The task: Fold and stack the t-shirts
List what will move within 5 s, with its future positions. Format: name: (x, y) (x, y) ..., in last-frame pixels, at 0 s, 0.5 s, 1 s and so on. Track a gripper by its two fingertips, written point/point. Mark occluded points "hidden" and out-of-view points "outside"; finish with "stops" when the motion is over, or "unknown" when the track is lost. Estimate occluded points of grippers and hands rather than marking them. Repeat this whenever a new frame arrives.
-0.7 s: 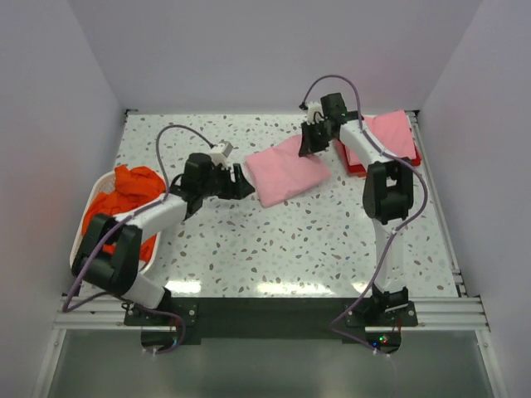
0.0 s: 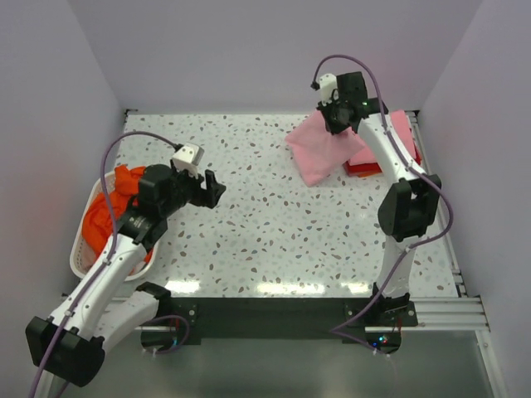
folded pink t-shirt: (322, 148) (336, 132) (355, 128) (372, 128) (376, 131) (380, 135) stops
robot's left gripper: (205, 179)/(225, 187) (200, 195)/(220, 203) (198, 194)/(219, 203) (198, 194)/(219, 203) (198, 194)/(219, 203) (199, 194)/(219, 203) (196, 193)/(217, 202) (197, 193)/(217, 202) (191, 191)/(217, 201) (163, 187)/(191, 186) (149, 185)/(180, 183)
robot's right gripper: (329, 128)/(330, 127) (347, 106)/(348, 106) (366, 107)/(366, 106) (383, 104)/(384, 104) (388, 112)/(388, 111) (389, 119)/(409, 108) (381, 128)/(389, 124) (356, 154)/(358, 152) (349, 143)/(362, 133) (330, 168)/(353, 158) (354, 149)/(382, 149)

